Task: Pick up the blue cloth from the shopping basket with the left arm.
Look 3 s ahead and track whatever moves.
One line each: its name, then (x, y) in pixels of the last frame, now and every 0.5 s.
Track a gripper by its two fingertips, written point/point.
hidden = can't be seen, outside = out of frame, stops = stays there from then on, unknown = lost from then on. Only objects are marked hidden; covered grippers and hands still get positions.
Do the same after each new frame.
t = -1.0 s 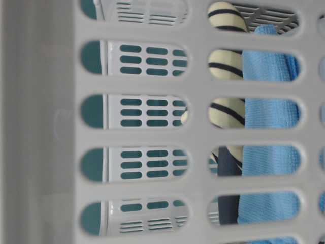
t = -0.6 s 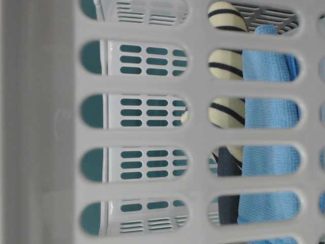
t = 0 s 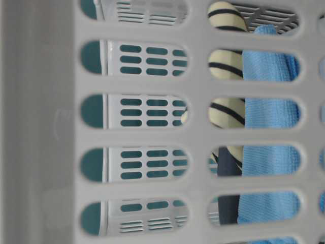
blue cloth: (278, 145) (278, 145) (278, 145) (281, 147) (278, 150) (70, 160) hidden
black robot gripper: outside (116, 175)/(97, 196) (222, 123)/(198, 146) (273, 129)/(272, 150) (292, 134)/(296, 141) outside outside

